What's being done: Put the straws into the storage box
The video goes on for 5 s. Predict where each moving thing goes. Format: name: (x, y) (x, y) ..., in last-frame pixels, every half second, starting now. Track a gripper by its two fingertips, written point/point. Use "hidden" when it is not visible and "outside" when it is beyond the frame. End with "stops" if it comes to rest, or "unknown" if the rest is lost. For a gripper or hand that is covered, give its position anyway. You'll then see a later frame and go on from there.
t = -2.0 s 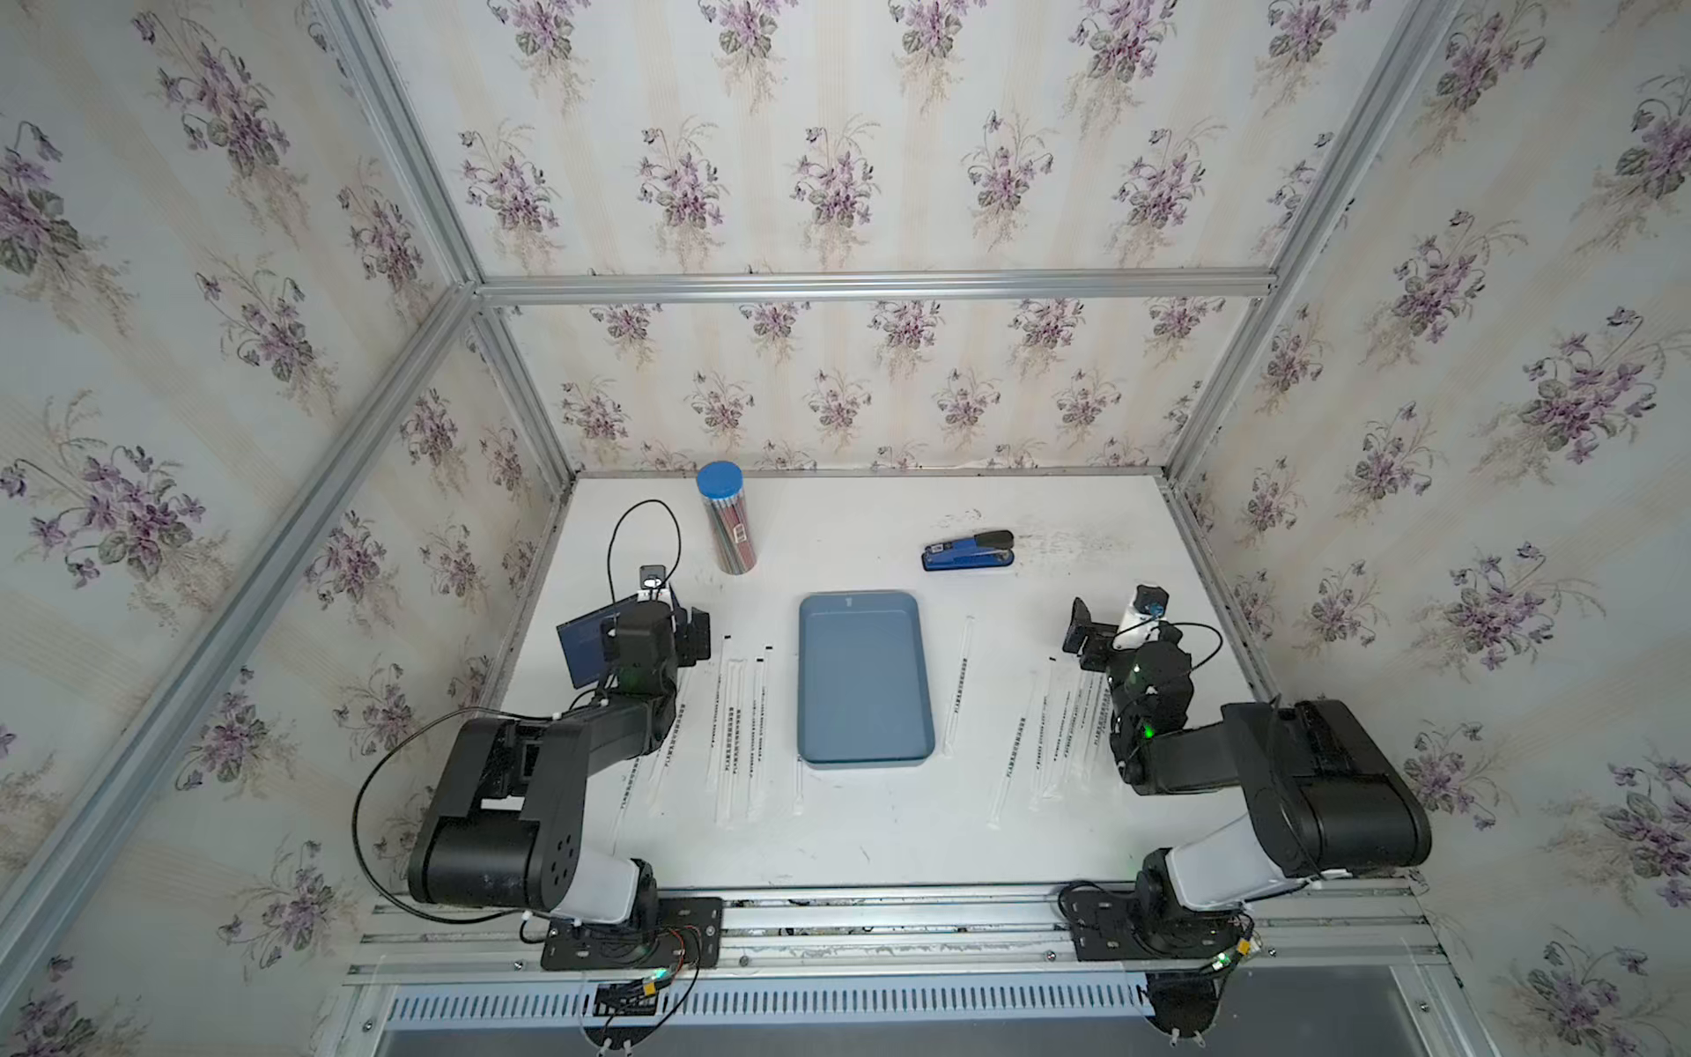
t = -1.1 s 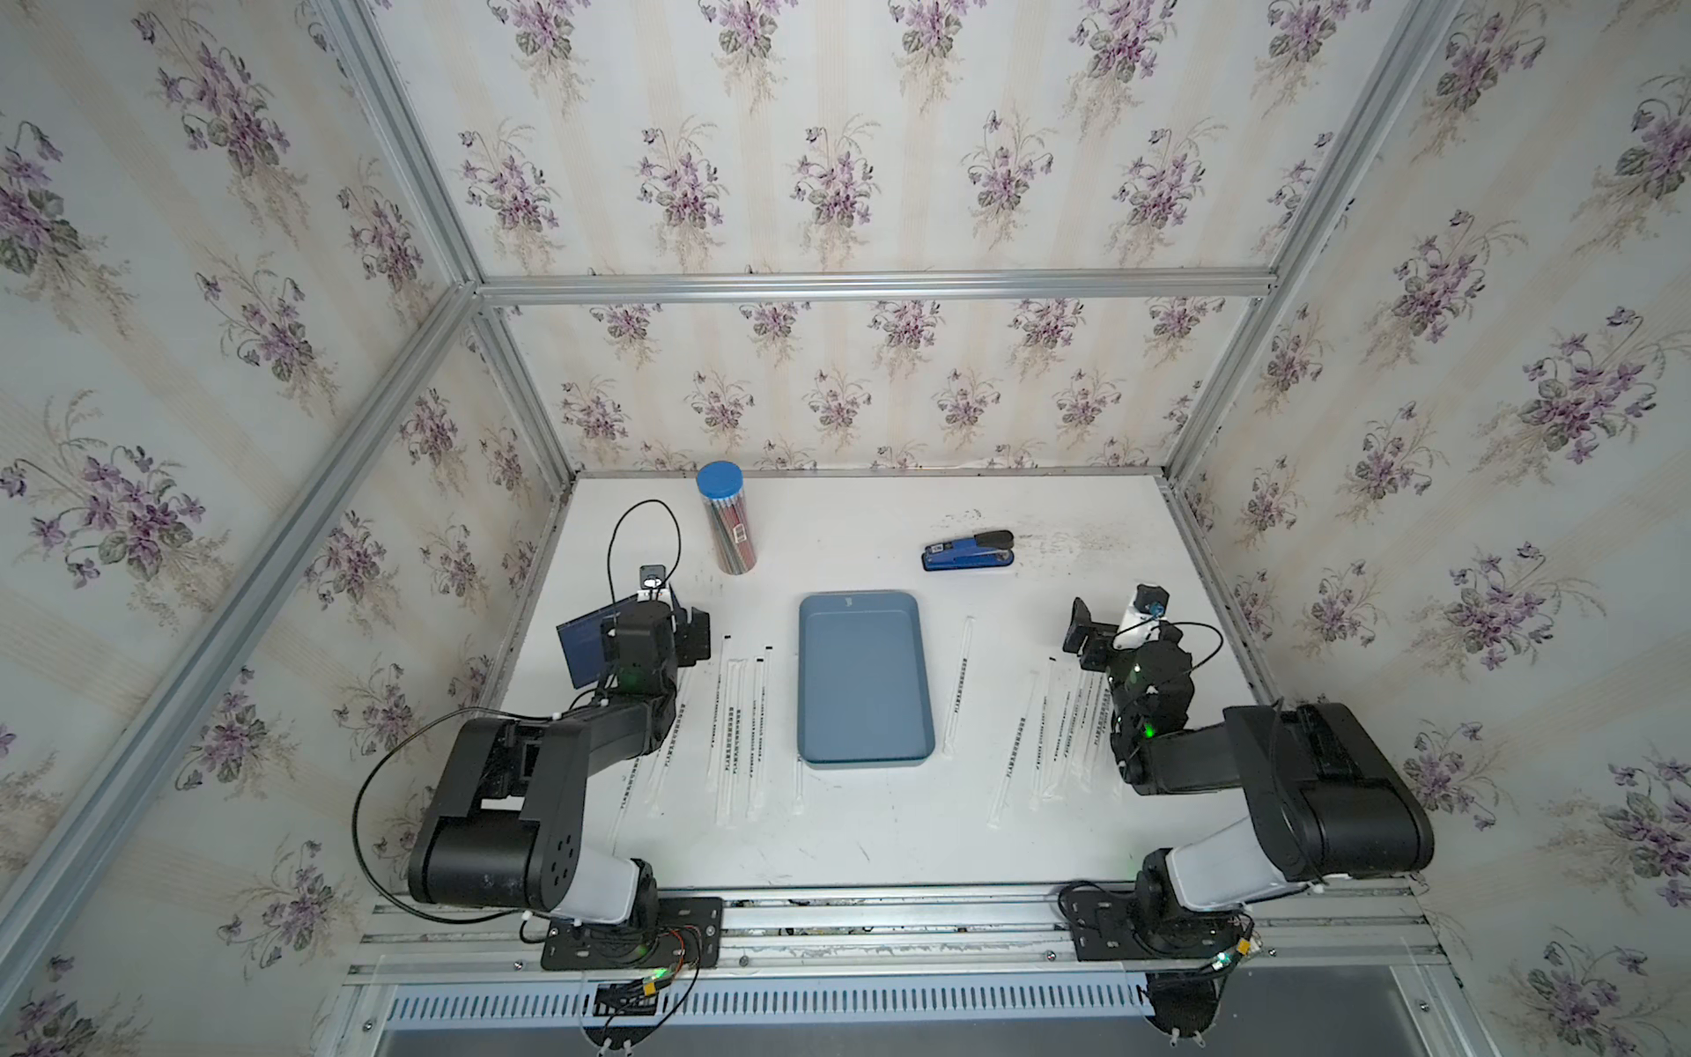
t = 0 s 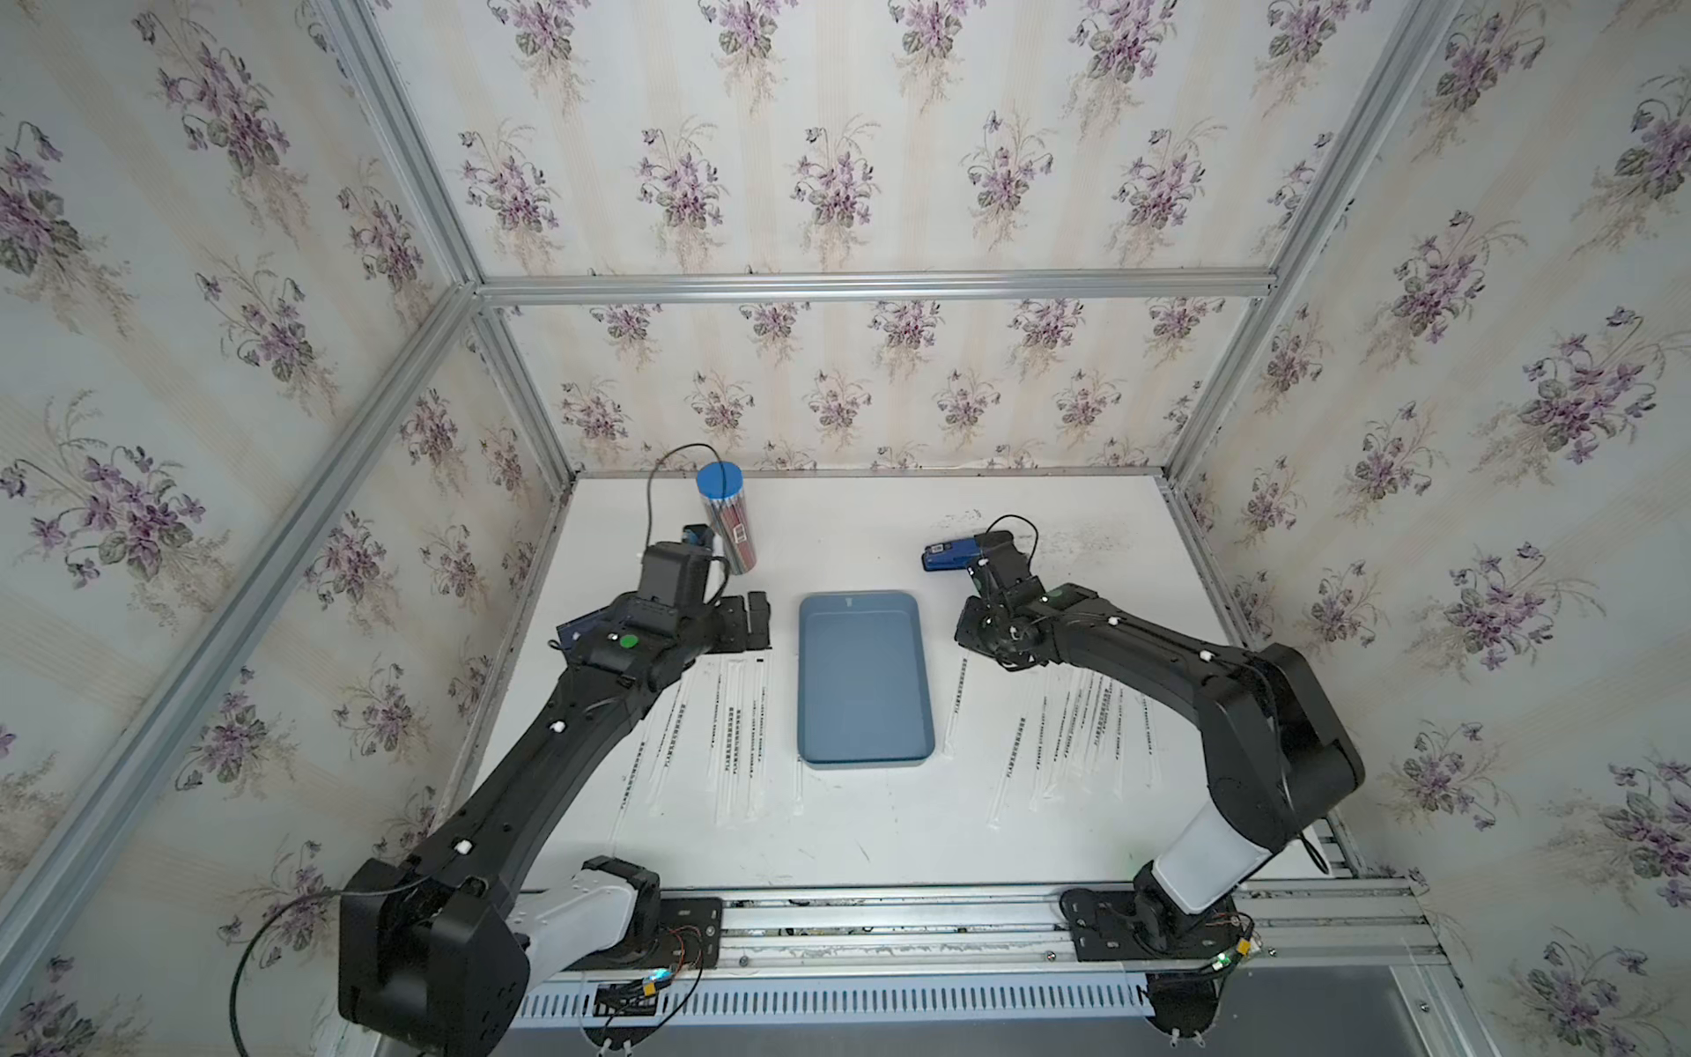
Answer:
paper-wrapped straw: (956, 698) (956, 698) (956, 698) (961, 677) (872, 653) (816, 679) stops
robot's left gripper: (700, 612)/(766, 609) (742, 622)/(806, 626) (744, 625)/(806, 628) (719, 627)/(782, 626) (700, 641)/(762, 632) (670, 665)/(729, 648) (670, 671)/(728, 653) (663, 677)/(706, 662) (671, 710)/(698, 700) (626, 720)/(660, 703) (639, 739)/(668, 722)
robot's right gripper: (965, 633)/(982, 639) (948, 661)/(960, 664) (954, 671)/(970, 675) (965, 661)/(967, 662) (870, 624)/(873, 624) (817, 662)/(820, 662) (809, 667)/(815, 667) (800, 649)/(826, 650) (819, 624)/(845, 625) stops

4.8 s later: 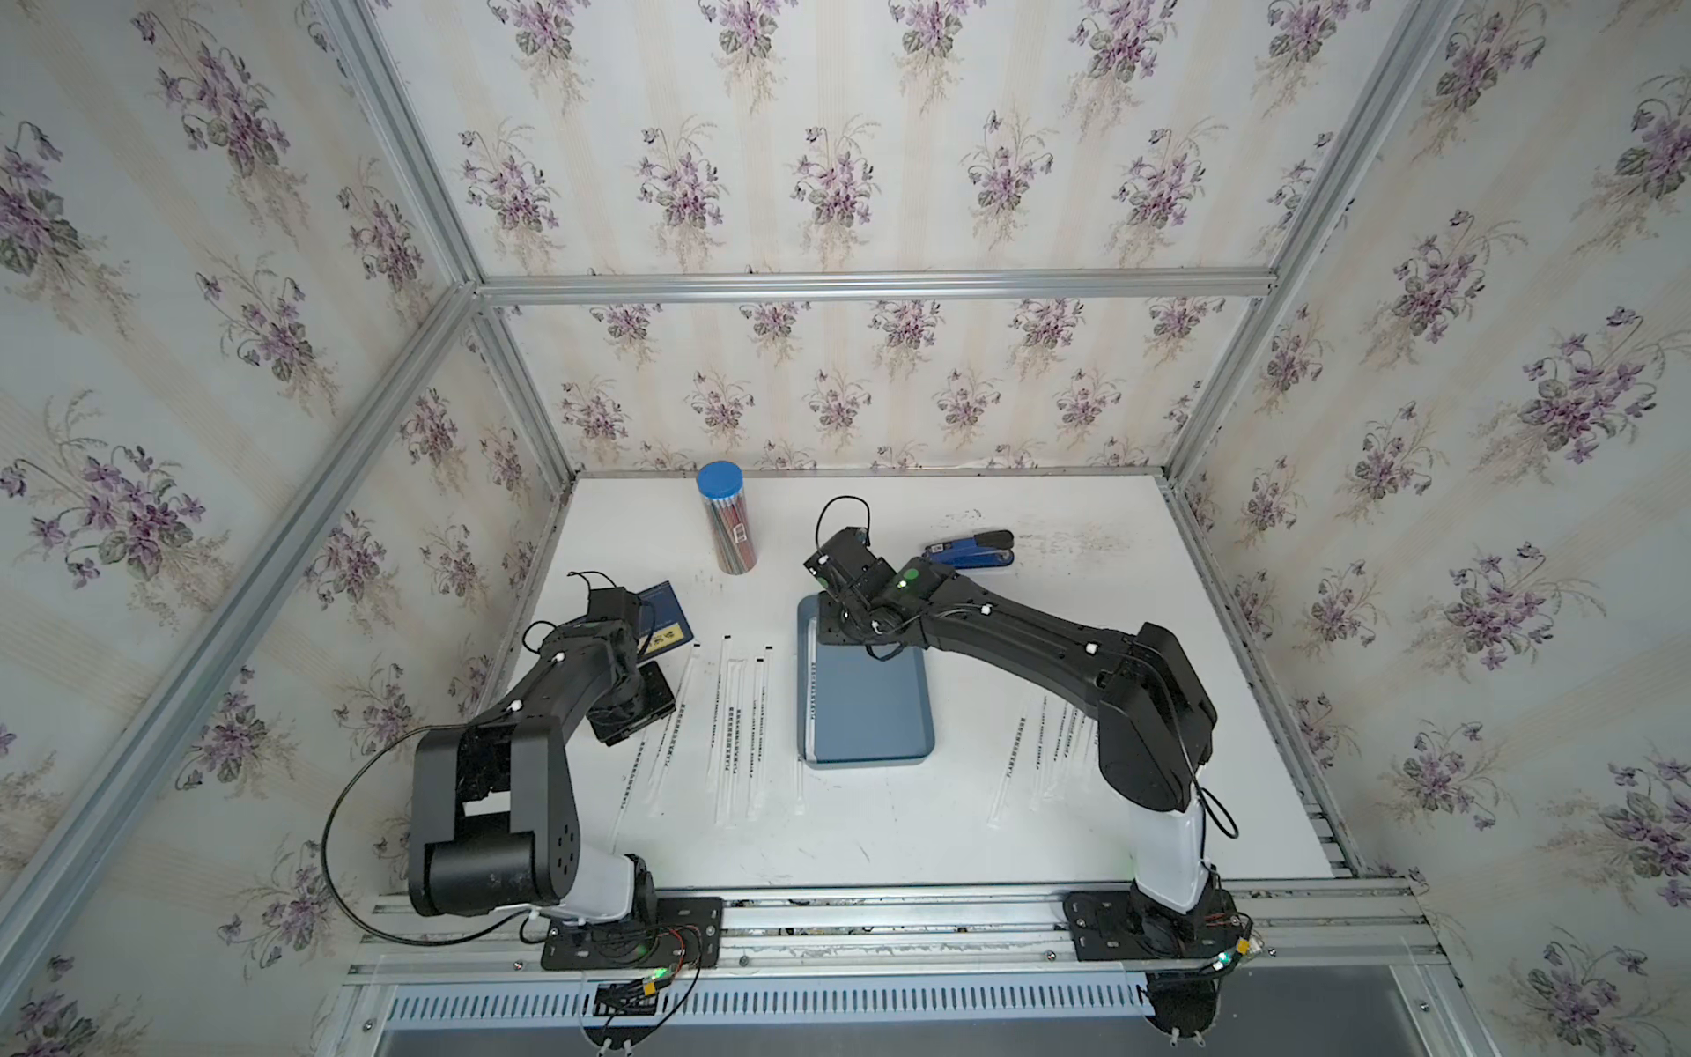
paper-wrapped straw: (1012, 756) (1012, 756) (1012, 756) (1012, 756) (1012, 756) (1012, 756) (1012, 756) (1012, 756) (1012, 756) (1010, 743) (975, 699)
robot's left gripper: (630, 733)/(661, 715) (642, 735)/(661, 724) (652, 720)/(661, 715) (641, 715)/(667, 702) (654, 745)/(661, 742) (651, 710)/(654, 709) (651, 714)/(679, 704) (711, 632)/(759, 630) (673, 605)/(746, 599) (686, 613)/(757, 607) (703, 630)/(770, 625)
robot's right gripper: (825, 623)/(852, 623) (831, 620)/(858, 620) (830, 619)/(856, 619) (830, 617)/(856, 617) (831, 618)/(858, 618) (832, 616)/(858, 617) (836, 639)/(862, 638) (1001, 695)/(1027, 701) (1001, 733)/(1022, 740) (1014, 732)/(1019, 733) (984, 663)/(988, 663)

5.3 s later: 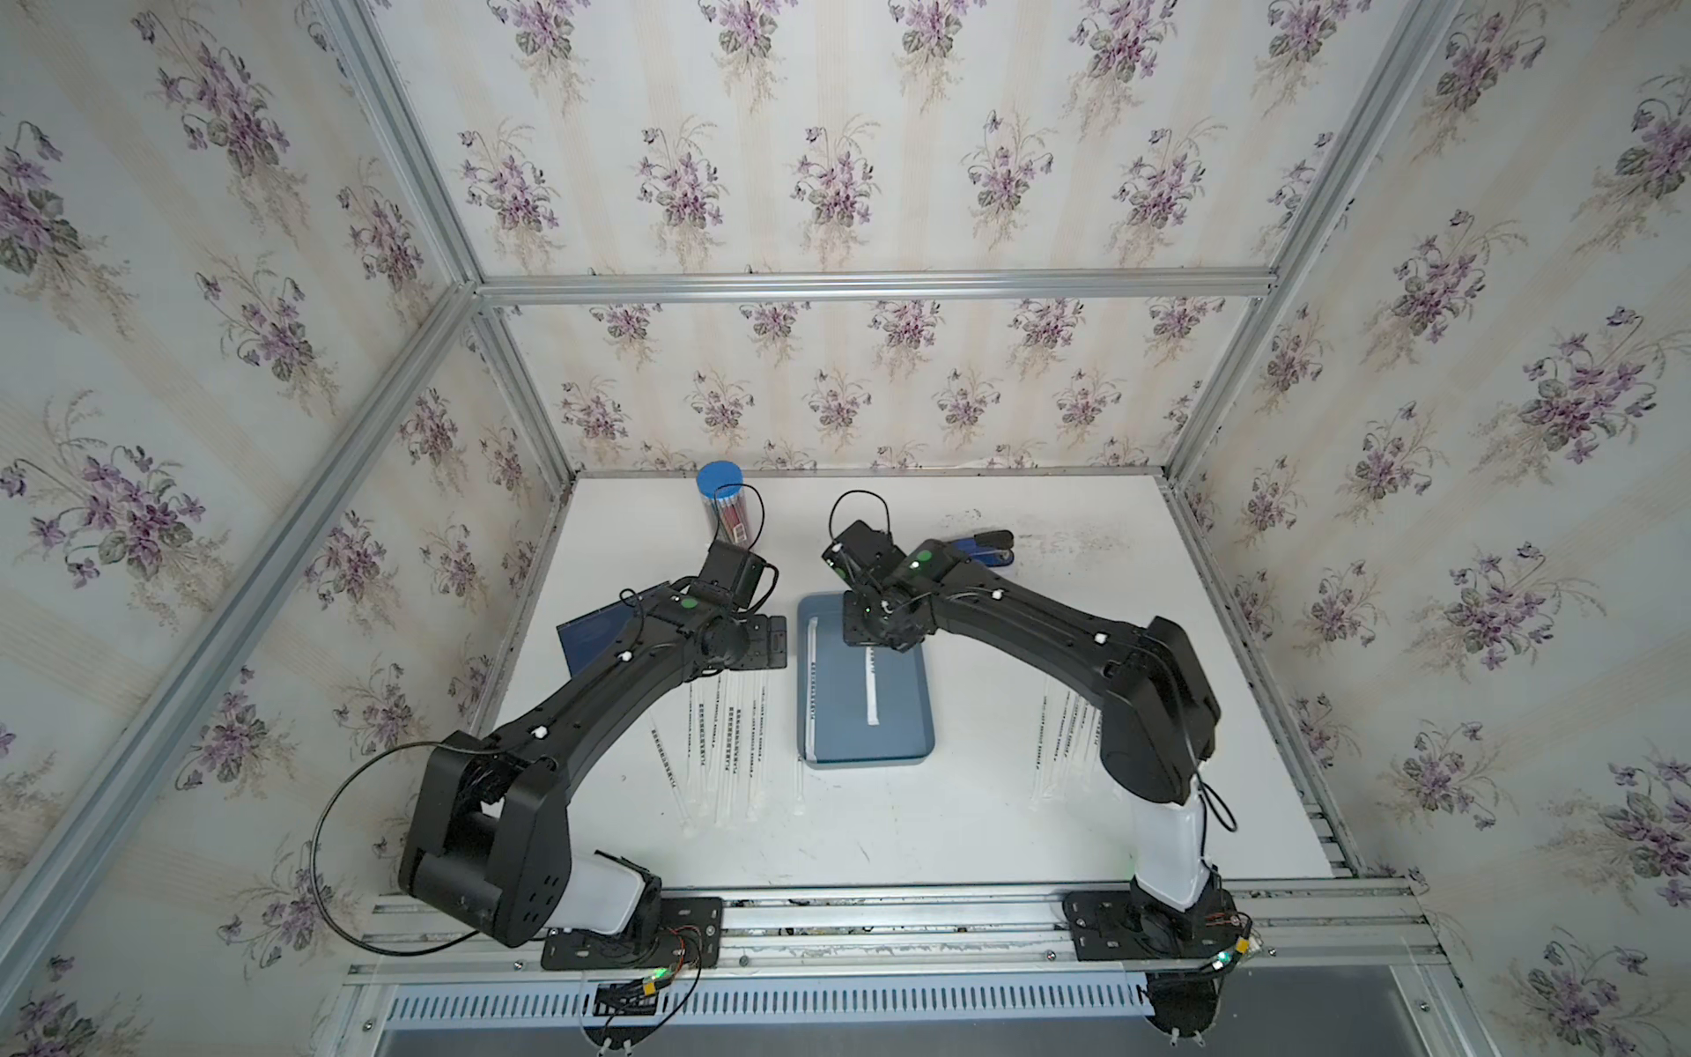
paper-wrapped straw: (869, 658) (830, 682) stops
paper-wrapped straw: (655, 732) (655, 732) (655, 732) (655, 732) (655, 732) (655, 732) (660, 730) (730, 700) (802, 672) (836, 683) (836, 687)
robot's left gripper: (709, 651)/(775, 647) (667, 675)/(733, 662) (665, 678)/(730, 665) (628, 718)/(690, 693) (630, 754)/(682, 725) (647, 765)/(672, 751) (663, 759)/(664, 758) (663, 705)/(663, 704) (812, 650)/(813, 650) (845, 679)/(847, 679) (834, 686)/(845, 686)
robot's right gripper: (868, 630)/(871, 630) (827, 663)/(831, 663) (824, 674)/(828, 674) (819, 674)/(826, 674) (815, 641)/(832, 642) (826, 632)/(843, 633) (829, 624)/(847, 626) (835, 622)/(852, 624) (926, 586)/(943, 591) (935, 598)/(951, 603) (934, 601)/(950, 606)

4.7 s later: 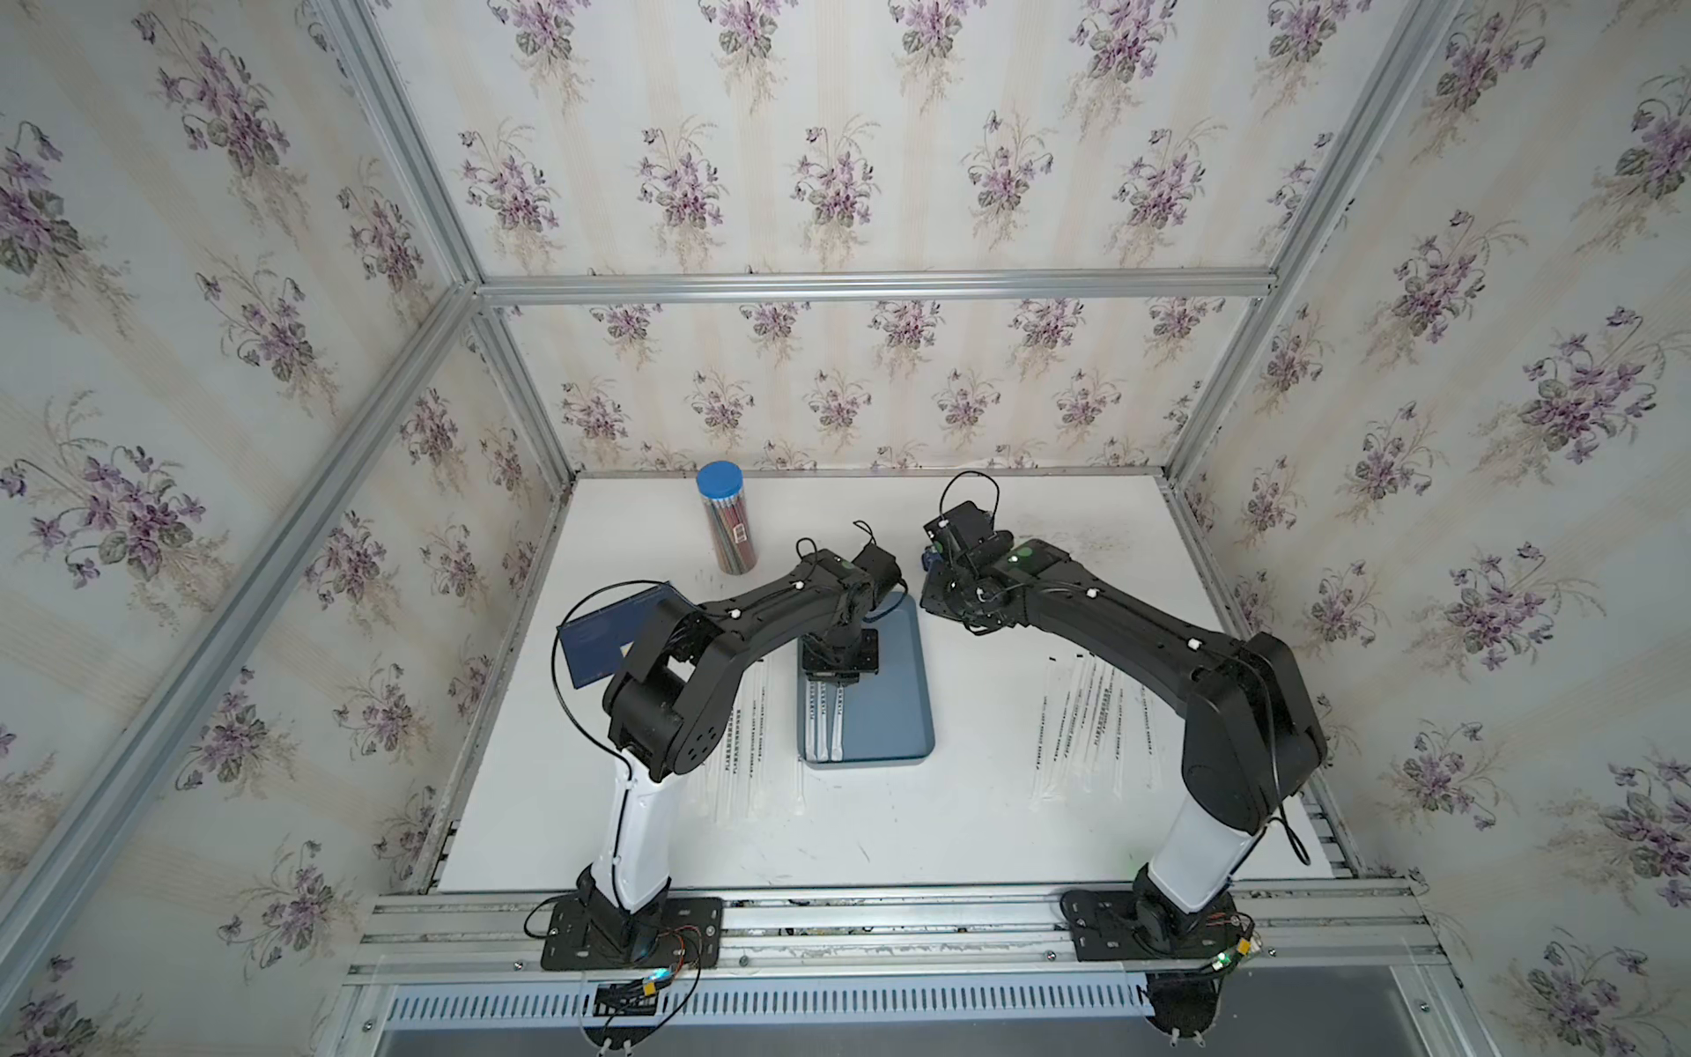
paper-wrapped straw: (690, 740) (690, 740) (690, 740) (688, 740) (684, 740) (687, 729) (763, 697) (830, 691) (847, 689) stops
robot's left gripper: (842, 683)/(846, 683) (832, 679)/(846, 679) (707, 681)/(744, 678) (672, 729)/(694, 725) (682, 738)/(697, 734) (689, 732)/(692, 731) (751, 692)/(754, 692) (872, 670)/(877, 671) (850, 694)/(858, 694) (842, 692)/(858, 692) (786, 642)/(845, 648)
robot's right gripper: (934, 597)/(950, 603) (933, 601)/(950, 606) (896, 622)/(913, 625) (867, 634)/(883, 635) (867, 633)/(882, 634) (868, 632)/(884, 633) (880, 621)/(895, 623) (937, 609)/(951, 613) (937, 614)/(952, 618) (935, 615)/(950, 619) (1009, 677)/(1026, 682)

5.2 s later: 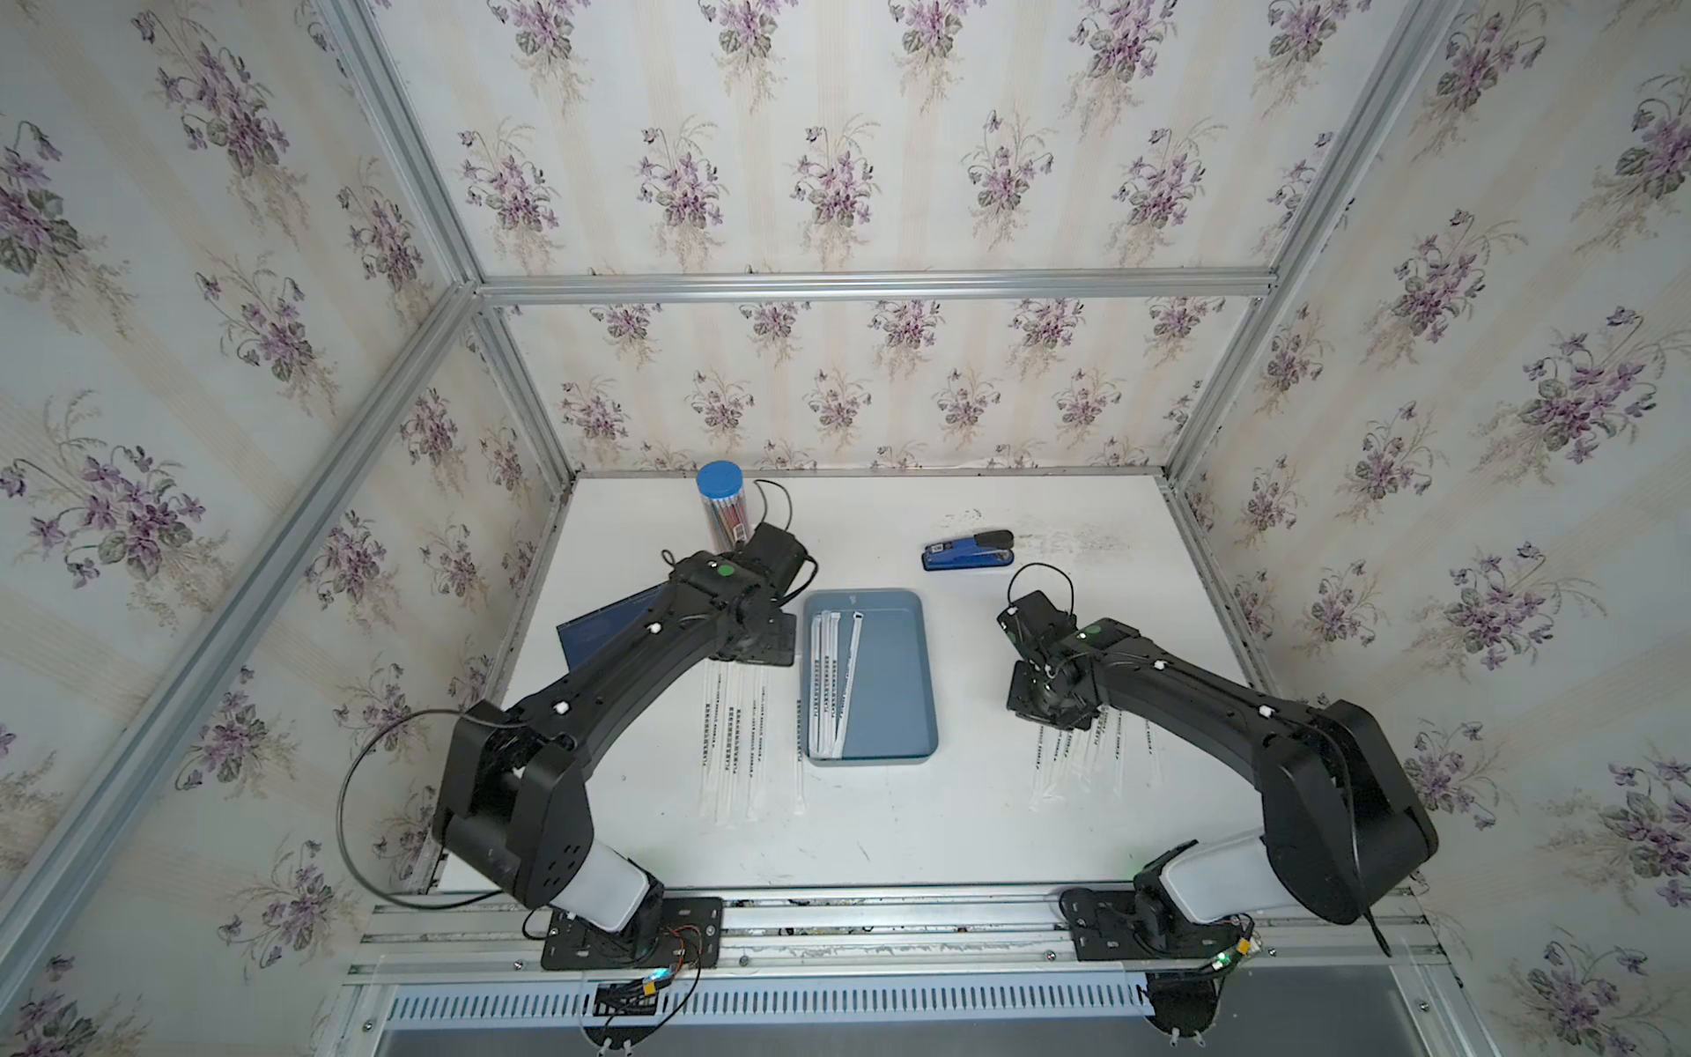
paper-wrapped straw: (1038, 743) (1038, 743) (1036, 727) (920, 680) (857, 673) stops
robot's left gripper: (702, 643)/(772, 649) (692, 665)/(758, 658) (697, 662)/(762, 654) (711, 670)/(772, 661) (717, 681)/(776, 671) (715, 685)/(774, 675) (715, 684)/(774, 675) (705, 680)/(759, 672) (673, 732)/(704, 725) (683, 737)/(707, 732) (690, 736)/(713, 732)
robot's right gripper: (1029, 708)/(1046, 712) (1037, 724)/(1051, 728) (1036, 708)/(1039, 709) (903, 633)/(907, 633) (858, 666)/(861, 666) (855, 672)/(858, 672) (848, 672)/(852, 672) (841, 659)/(855, 659) (850, 645)/(864, 645) stops

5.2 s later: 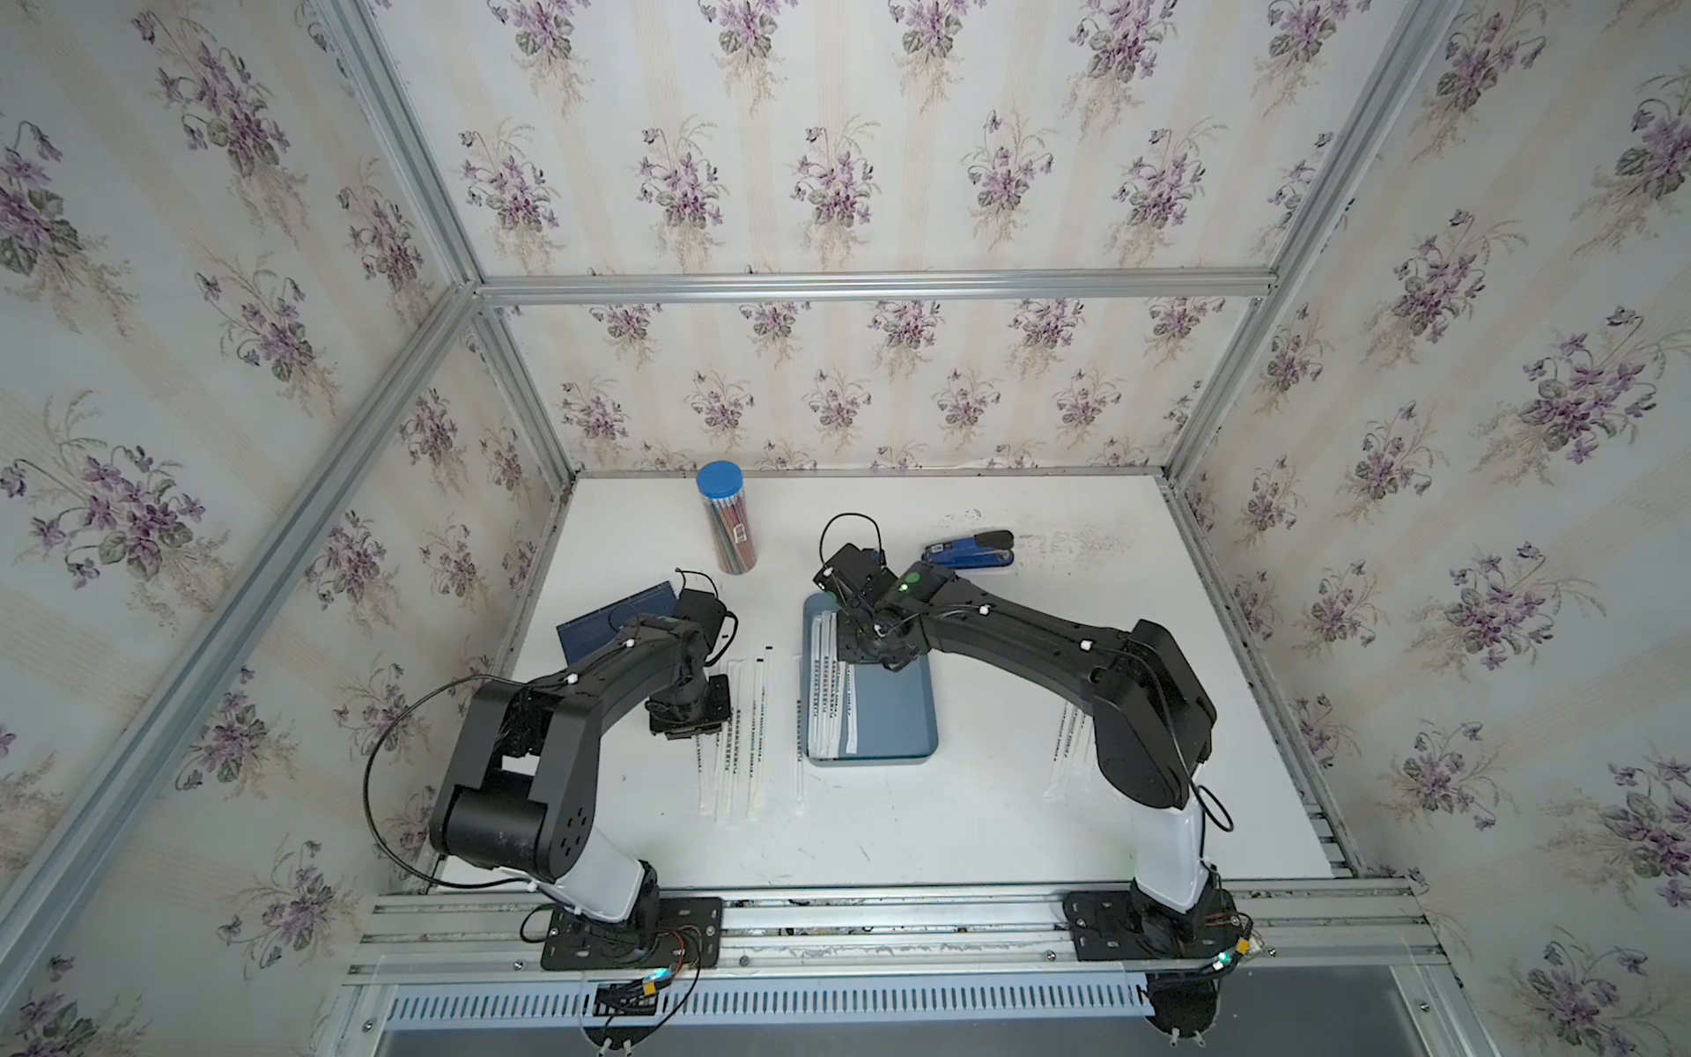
paper-wrapped straw: (698, 743) (698, 737) (698, 727) (804, 681) (864, 671) stops
robot's left gripper: (693, 734)/(711, 731) (700, 734)/(707, 732) (698, 721)/(701, 720) (820, 659)/(823, 659) (871, 671)/(873, 671) (863, 676)/(866, 676) (859, 675)/(865, 675) (858, 662)/(867, 662) (719, 636)/(790, 639) (672, 652)/(743, 645) (688, 654)/(757, 646)
robot's right gripper: (856, 646)/(870, 646) (857, 641)/(871, 641) (856, 640)/(870, 640) (940, 610)/(953, 613) (959, 617)/(972, 621) (958, 616)/(971, 620) (958, 616)/(971, 620) (961, 619)/(973, 623) (1058, 702)/(1072, 706) (1064, 725)/(1074, 729) (1060, 722)/(1070, 726)

